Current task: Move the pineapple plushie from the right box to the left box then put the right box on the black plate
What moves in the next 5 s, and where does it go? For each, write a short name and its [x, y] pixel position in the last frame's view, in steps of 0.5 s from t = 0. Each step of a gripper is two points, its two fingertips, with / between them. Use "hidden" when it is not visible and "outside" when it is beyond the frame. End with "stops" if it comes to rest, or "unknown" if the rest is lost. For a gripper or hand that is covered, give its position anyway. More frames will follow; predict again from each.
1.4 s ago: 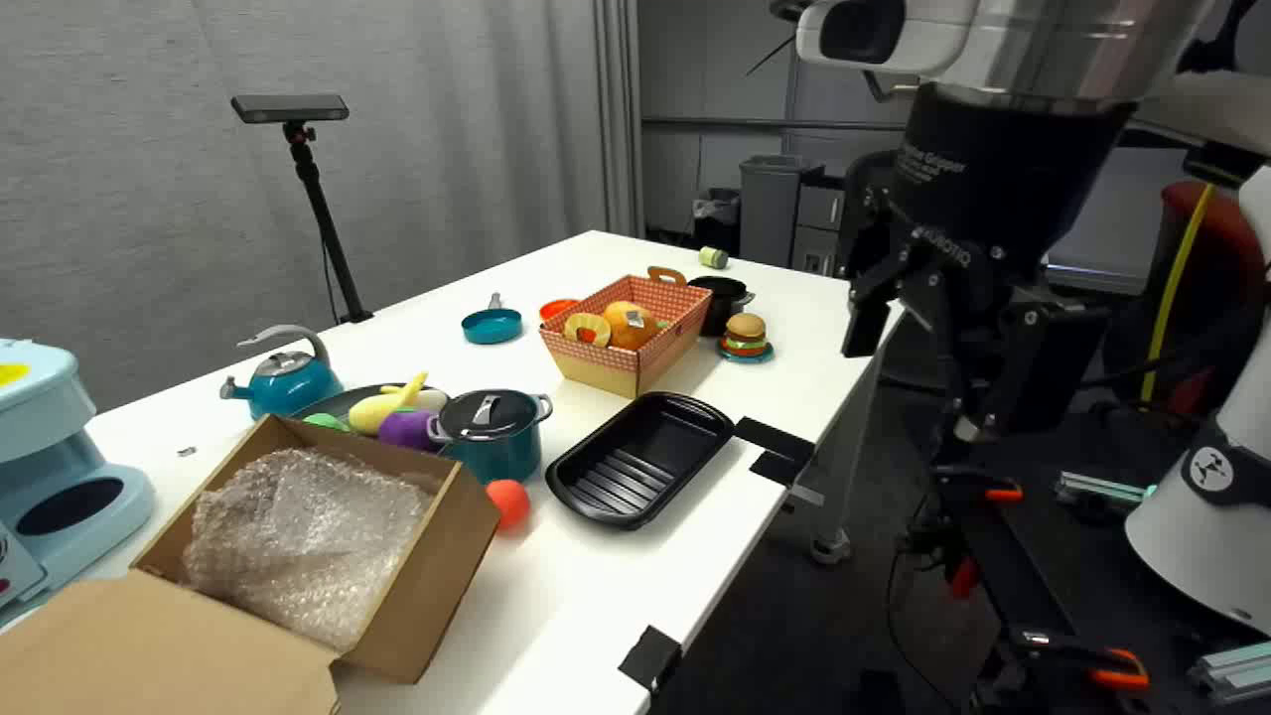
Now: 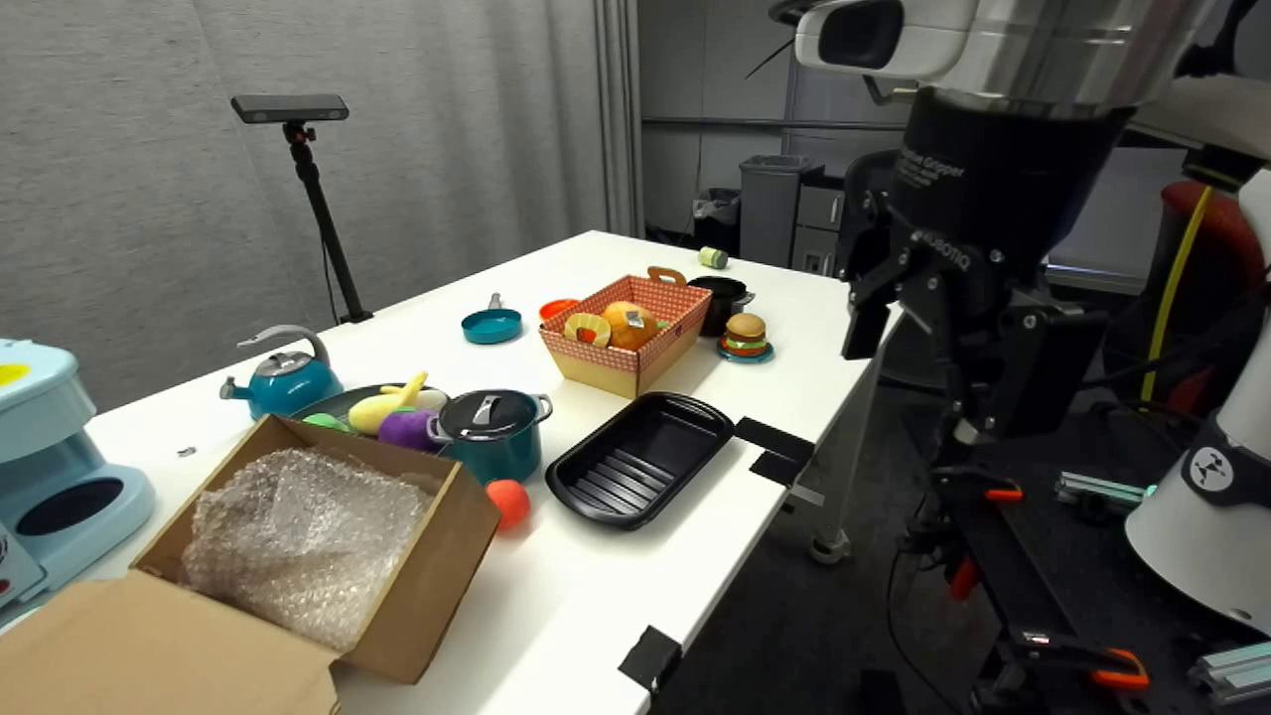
gripper: [859, 358]/[937, 455] [858, 359]/[936, 456] [829, 333]/[892, 424] [793, 286]/[830, 359] [754, 294]/[777, 354] [688, 310]/[705, 363] [642, 284]/[648, 340] [630, 266]/[624, 318] [636, 278]/[626, 328] [641, 296]/[633, 346] [637, 299]/[632, 349]

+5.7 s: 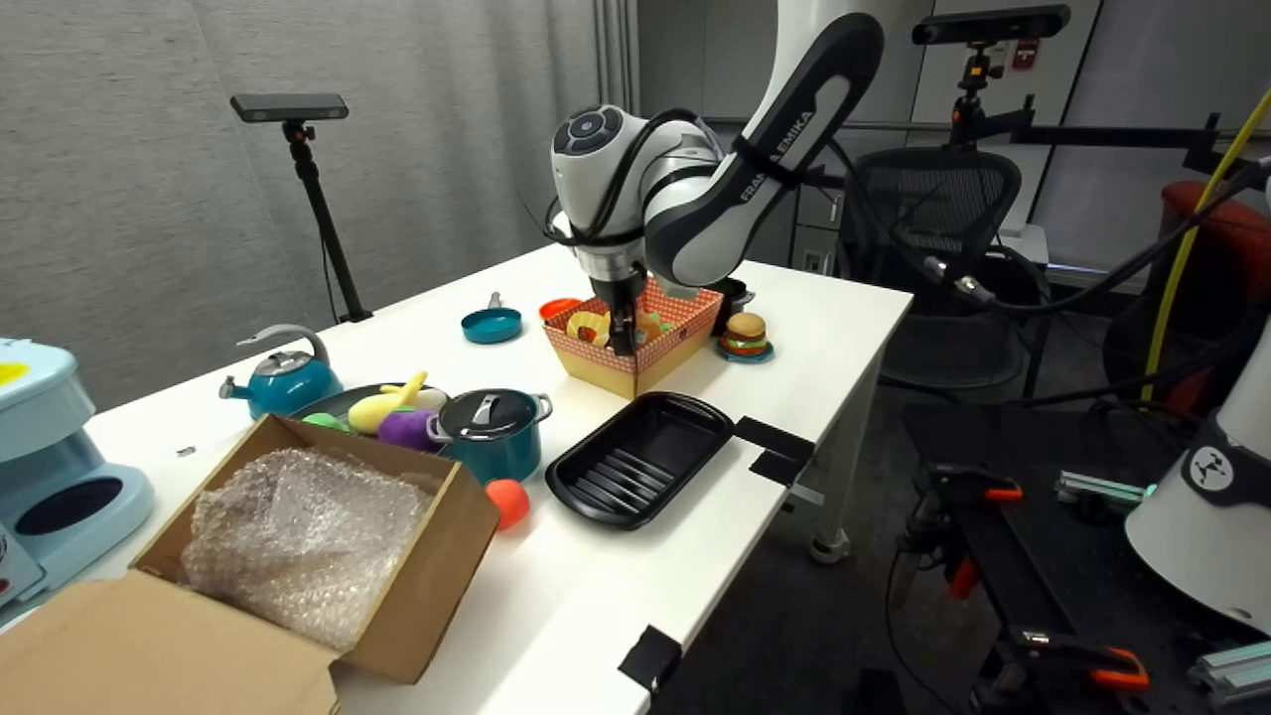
pineapple plushie: [635, 330] [637, 328] [615, 337] [588, 350] [560, 362] [518, 400] [473, 422] [424, 391] [376, 423] [286, 421] [180, 408]
red checkered box: [632, 338] [632, 338] [623, 344] [612, 352] [601, 360] stops
brown cardboard box: [278, 572] [278, 572] [278, 572] [278, 572] [278, 572] [278, 572] [278, 572] [277, 572] [267, 578] [258, 584] [249, 591]
bubble wrap: [306, 542] [306, 542] [306, 542] [306, 542] [306, 542] [306, 542] [306, 542] [305, 543] [293, 550] [282, 560] [270, 572]
gripper: [631, 309]/[629, 351] [629, 315]/[628, 334] [615, 306]/[614, 319] [574, 322]/[572, 336] [552, 342]/[551, 358] [535, 418]/[538, 437] [468, 402]/[471, 423] [431, 365]/[433, 388] [384, 406]/[386, 430] [366, 423]/[369, 447] [280, 407]/[283, 436]

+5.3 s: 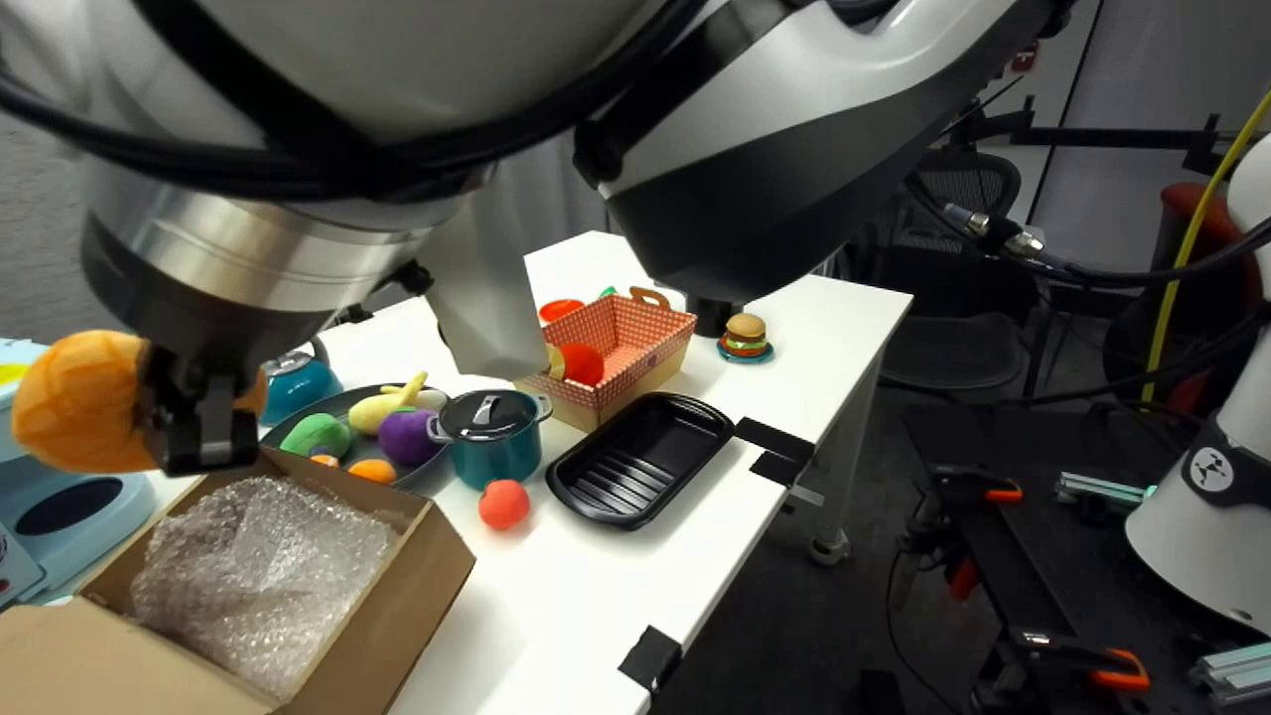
pineapple plushie: [123, 401] [262, 473] [361, 537] [377, 544] [363, 505] [348, 489] [332, 473] [323, 453] [300, 541] [299, 558] [300, 558]
gripper: [165, 374]/[167, 412] [244, 403]/[245, 439] [379, 517]/[384, 546] [395, 525]/[402, 553] [374, 469]/[382, 496] [357, 459]/[364, 486] [342, 446]/[351, 473] [329, 412]/[346, 467] [330, 380]/[364, 490] [346, 374]/[379, 482] [404, 360]/[430, 465]

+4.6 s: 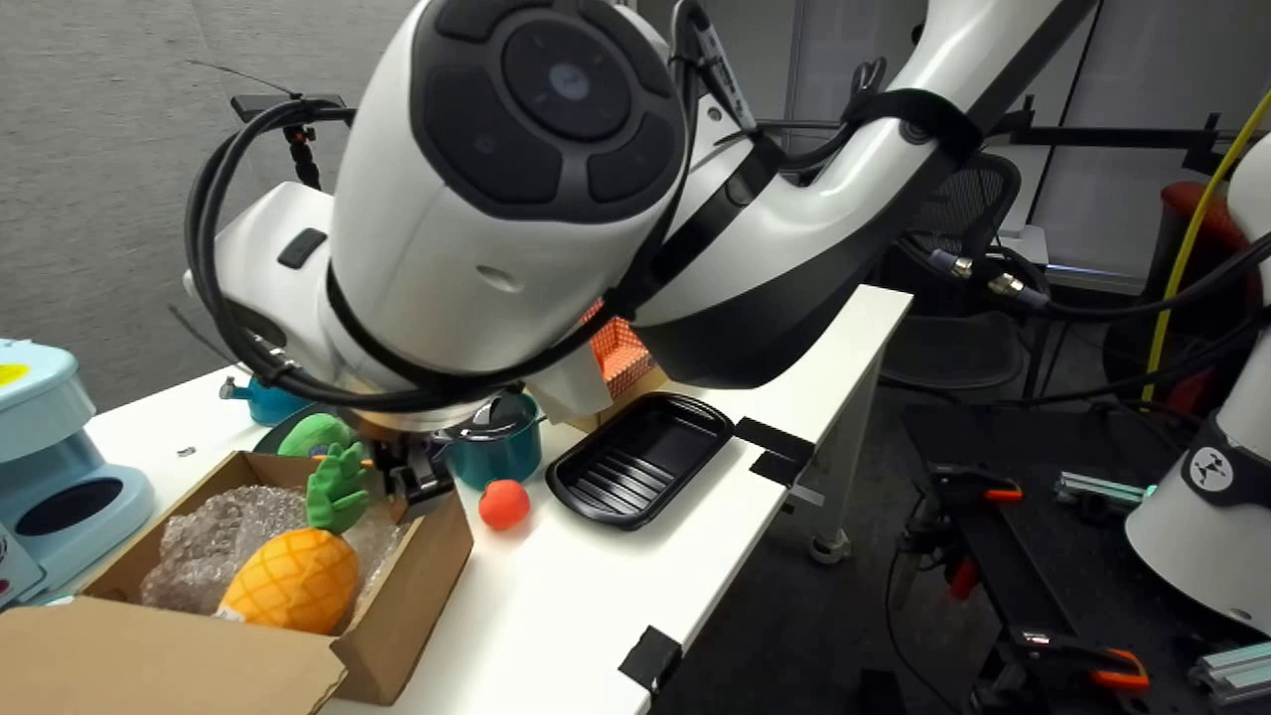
gripper: [355, 372]/[387, 479] [419, 354]/[442, 459] [524, 362]/[527, 465] [676, 279]/[666, 353] [717, 271]/[704, 335] [665, 309]/[650, 366] [601, 343]/[585, 392] [595, 339]/[581, 383] [603, 336]/[591, 379] [589, 356]/[581, 402] [582, 371]/[577, 420]

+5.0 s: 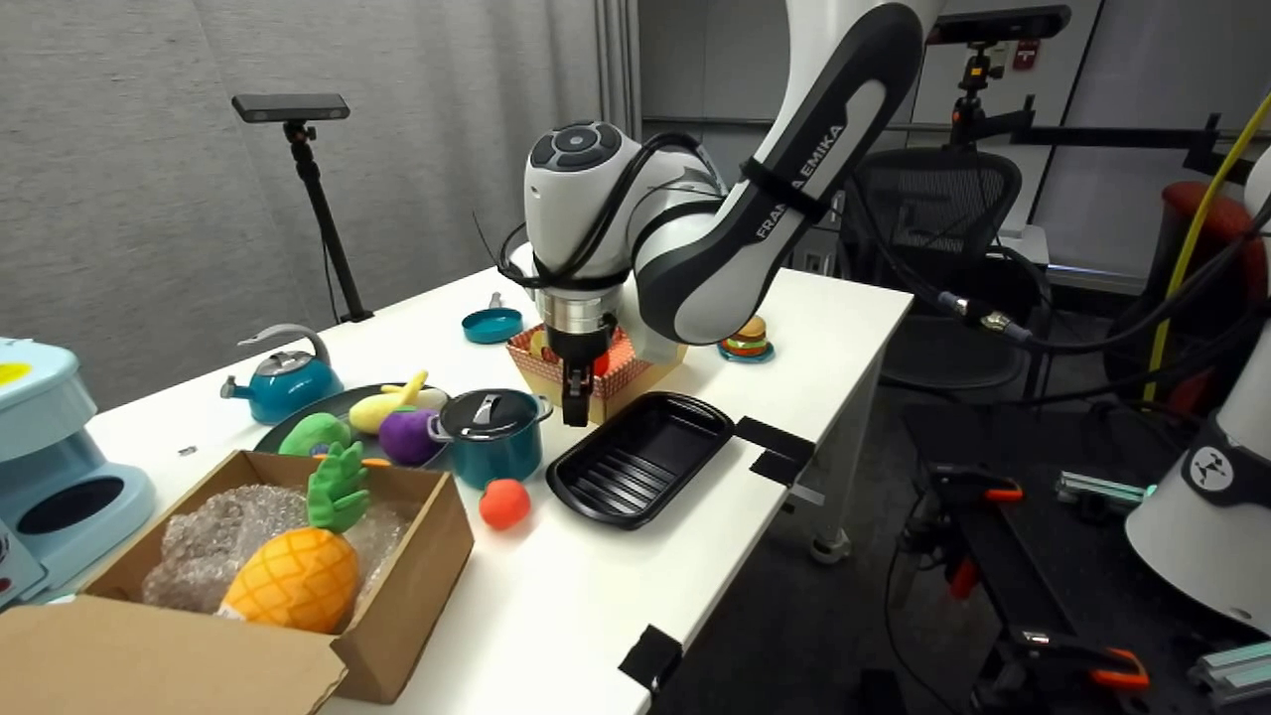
red checkered box: [602, 355] [603, 355] [622, 348] [655, 340] [690, 333] [694, 332] [694, 327] [706, 333] [714, 354] [714, 376] [711, 391]
red round plushie: [586, 360] [589, 360] hidden hidden hidden hidden hidden hidden [697, 345] [708, 367] [727, 380]
gripper: [582, 371]/[577, 420] [602, 367]/[600, 413] [610, 384]/[609, 408] [620, 360]/[618, 368] [624, 353]/[622, 360] [604, 371]/[604, 379] [609, 357]/[609, 365] [614, 364]/[614, 374] [619, 399]/[619, 408] [626, 407]/[626, 417] [624, 390]/[626, 428]

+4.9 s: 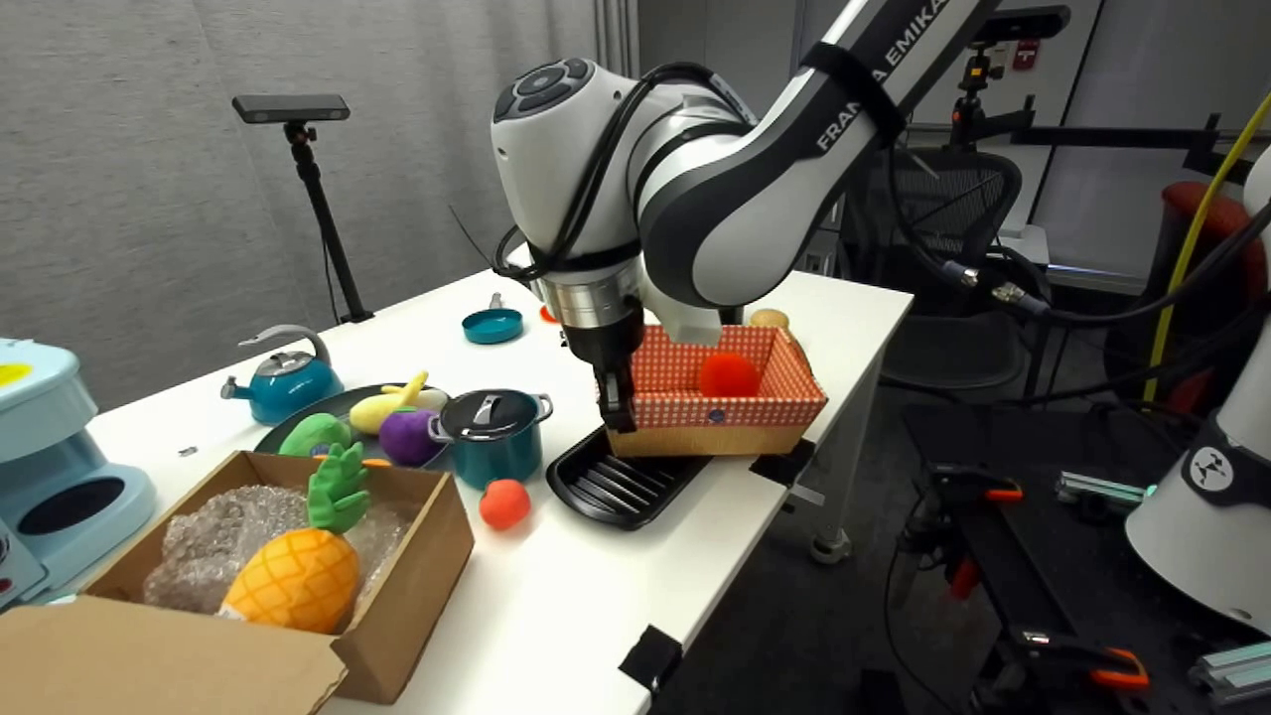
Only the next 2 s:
gripper: [625, 397]/[626, 425] [620, 369]/[624, 430] [622, 350]/[627, 414] [660, 302]/[660, 369] [763, 259]/[752, 328]

